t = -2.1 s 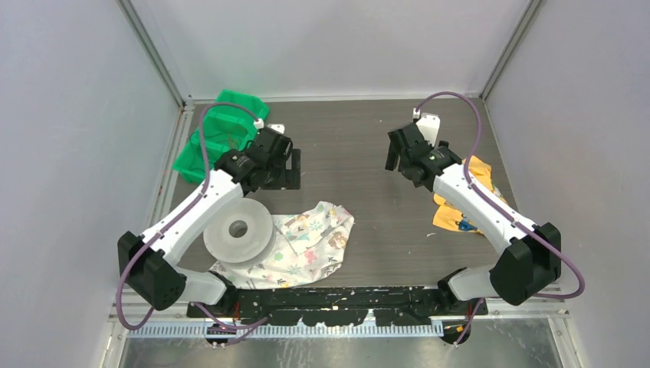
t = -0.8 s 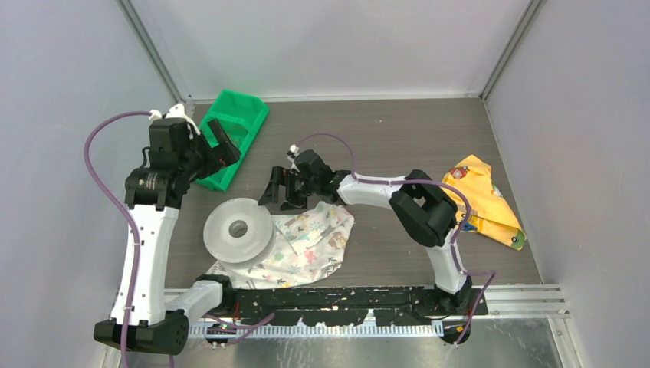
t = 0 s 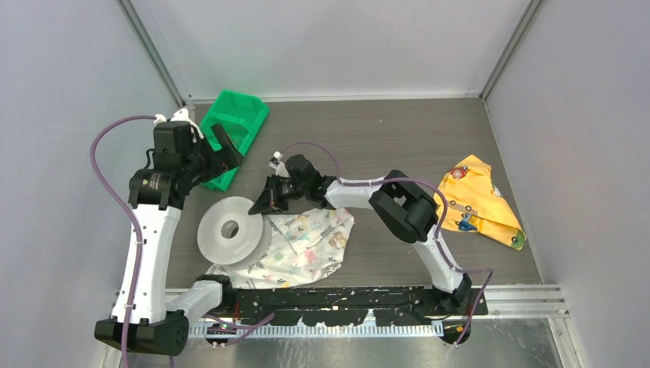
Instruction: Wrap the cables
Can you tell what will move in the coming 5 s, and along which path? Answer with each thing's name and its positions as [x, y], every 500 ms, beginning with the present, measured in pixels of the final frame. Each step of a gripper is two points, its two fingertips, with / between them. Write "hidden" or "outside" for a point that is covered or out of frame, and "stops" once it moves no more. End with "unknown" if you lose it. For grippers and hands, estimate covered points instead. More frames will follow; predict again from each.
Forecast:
light grey spool: [234, 233] [302, 153] [381, 149] [379, 157] [376, 159] [376, 160] [376, 160] [376, 161] [376, 164] [376, 169] [376, 176]
robot's left gripper: [211, 170]/[241, 155] [206, 155]/[237, 141] [221, 167]/[249, 152] [224, 174]/[252, 160] [224, 176]/[252, 162] [226, 179]/[254, 164] [191, 175]/[219, 160] [214, 138]/[239, 131] [176, 158]/[193, 144] [194, 168]/[207, 159] [201, 171]/[214, 163]
robot's right gripper: [252, 214]/[253, 214] [306, 144]/[306, 144] [373, 146]/[373, 146] [368, 157]/[368, 157] [358, 157]/[375, 157] [375, 138]/[399, 140] [401, 141]/[432, 146] [405, 148]/[436, 153] [401, 151]/[431, 156] [399, 159]/[429, 164] [397, 161]/[427, 165]

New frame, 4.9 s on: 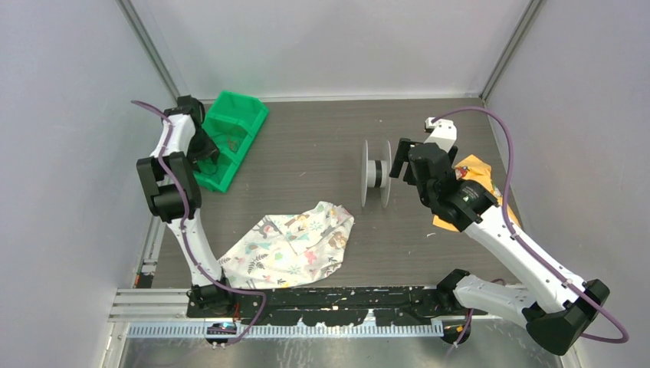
light grey spool: [376, 174] [377, 182] [377, 193] [379, 193] [374, 188] [368, 180] [366, 183] [366, 187] [367, 192] stops
thin blue cable: [208, 159] [208, 159] [208, 159] [211, 151] [223, 137] [309, 98] [322, 150] [325, 155] [331, 160] [345, 169] [349, 168]
robot's left gripper: [200, 171]/[213, 163] [209, 174]/[219, 168] [217, 161]/[218, 161] [210, 132]/[210, 132] [251, 108]/[252, 108] [311, 66]/[311, 67] [330, 118]/[330, 118] [335, 127]/[335, 127] [342, 134]/[343, 134] [372, 157]/[373, 157] [376, 157]/[377, 157]
robot's right gripper: [398, 160]/[428, 165] [391, 164]/[421, 168] [385, 185]/[411, 188] [394, 190]/[395, 190] [389, 185]/[391, 185] [382, 177]/[383, 177] [374, 175]/[392, 178] [376, 161]/[403, 165] [360, 150]/[388, 151] [374, 167]/[400, 171] [373, 177]/[399, 183]

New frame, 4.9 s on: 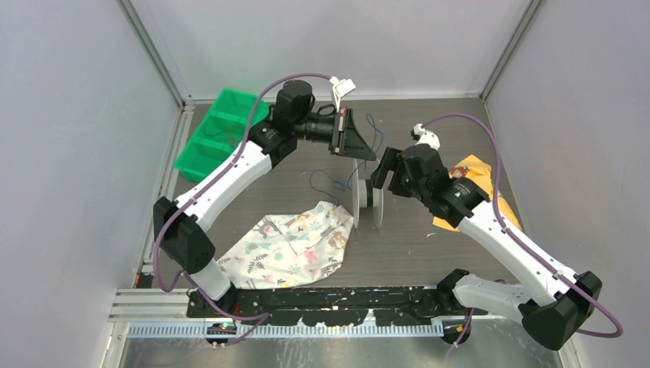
thin blue cable: [348, 169] [352, 167] [354, 169] [355, 169] [355, 169] [356, 168] [356, 167] [359, 167] stops
robot's left gripper: [376, 156]/[376, 156] [380, 153]/[380, 153] [381, 153]/[381, 153] [381, 156]/[381, 155] [381, 155]/[382, 155] [383, 153]/[384, 152] [386, 149]/[386, 149] stops
robot's right gripper: [373, 176]/[399, 182] [374, 175]/[400, 182] [371, 180]/[395, 185] [371, 177]/[395, 181] [370, 178]/[395, 181] [370, 177]/[395, 181] [371, 177]/[396, 180] [371, 179]/[394, 181] [373, 178]/[396, 180] [380, 181]/[391, 182] [388, 184]/[389, 184]

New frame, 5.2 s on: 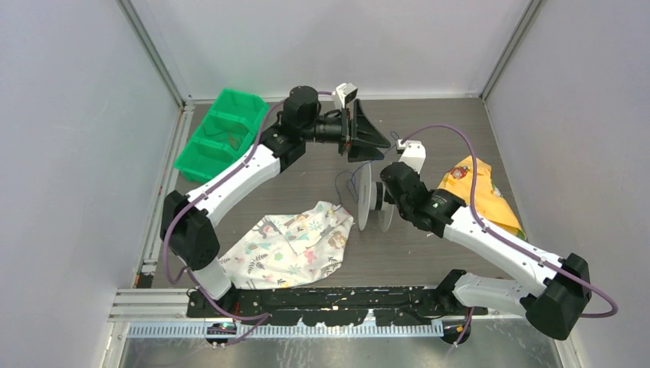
light grey spool: [376, 196] [386, 194] [397, 192] [404, 192] [409, 194] [414, 196] [415, 194] [412, 190] [400, 179] [396, 180] [396, 166]
thin blue cable: [364, 168] [362, 171] [363, 173] [368, 174] [372, 179] [376, 183] [369, 176] [360, 169] [348, 165] [346, 160] [344, 147]
robot's left gripper: [383, 154]/[389, 143] [311, 124]/[324, 105] [294, 153]/[315, 143] [316, 182]/[338, 184] [323, 181]/[338, 183] [331, 174]/[347, 178] [343, 175]/[344, 175] [283, 117]/[284, 117] [283, 147]/[284, 147] [285, 117]/[285, 117] [287, 166]/[288, 166]
robot's right gripper: [392, 185]/[393, 185] [395, 182]/[396, 182] [407, 179]/[408, 179] [426, 177]/[427, 177] [433, 177]/[434, 177] [432, 178]/[433, 178] [432, 176]/[433, 176] [433, 176]/[434, 176] [429, 152]/[430, 152] [409, 168]/[410, 168] [425, 133]/[426, 133]

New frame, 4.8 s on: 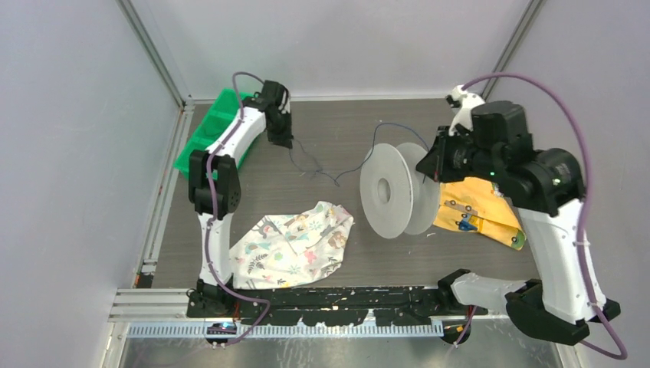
light grey spool: [399, 190] [392, 138] [388, 208] [397, 175] [409, 136] [417, 110] [419, 111] [419, 120] [411, 146] [387, 166] [369, 197]
thin blue cable: [352, 156] [333, 136] [342, 151] [336, 157] [330, 154] [330, 158] [332, 167] [335, 176] [341, 155] [352, 111] [347, 93]
robot's left gripper: [291, 146]/[292, 146] [276, 170]/[277, 170] [269, 109]/[269, 109] [264, 149]/[265, 149] [258, 158]/[259, 158] [258, 176]/[259, 176] [267, 182]/[267, 182] [289, 180]/[289, 180] [308, 137]/[308, 138] [339, 67]/[339, 67] [324, 15]/[324, 15]
robot's right gripper: [420, 166]/[421, 166] [419, 116]/[420, 115] [408, 180]/[409, 180] [422, 164]/[423, 163] [431, 117]/[432, 118] [445, 95]/[446, 95] [448, 95]/[448, 95] [442, 106]/[443, 106] [429, 131]/[430, 131] [407, 144]/[408, 144] [381, 173]/[382, 173]

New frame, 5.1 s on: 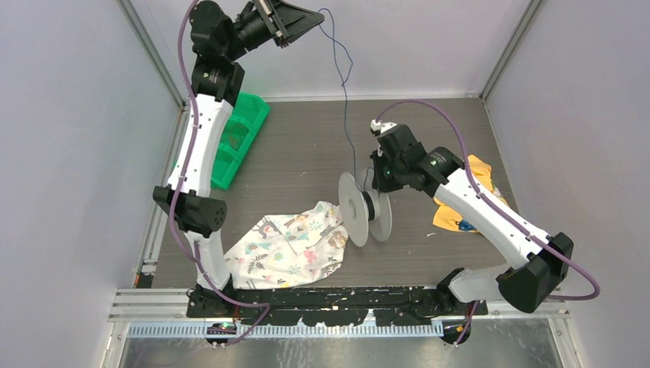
light grey spool: [365, 207] [365, 221] [369, 219] [384, 187] [396, 157] [399, 127] [391, 132] [376, 161] [360, 190] [364, 189] [380, 167]
thin blue cable: [344, 91] [337, 101] [337, 122] [345, 141] [348, 146] [355, 163] [359, 168] [361, 164] [362, 159] [364, 156] [372, 153]
robot's left gripper: [323, 15]/[323, 15] [317, 14]/[317, 14] [304, 52]/[304, 51] [294, 105]/[294, 104] [300, 130]/[301, 130] [326, 170]/[327, 170] [345, 193]/[345, 193] [360, 150]/[360, 150] [364, 120]/[365, 120] [347, 127]/[347, 127] [340, 157]/[340, 157]
robot's right gripper: [377, 185]/[378, 185] [372, 197]/[373, 197] [380, 201]/[381, 201] [407, 163]/[408, 163] [420, 137]/[421, 137] [423, 110]/[424, 110] [423, 108]/[424, 108] [394, 137]/[395, 137] [373, 177]/[373, 176] [377, 182]/[378, 182] [395, 151]/[396, 150]

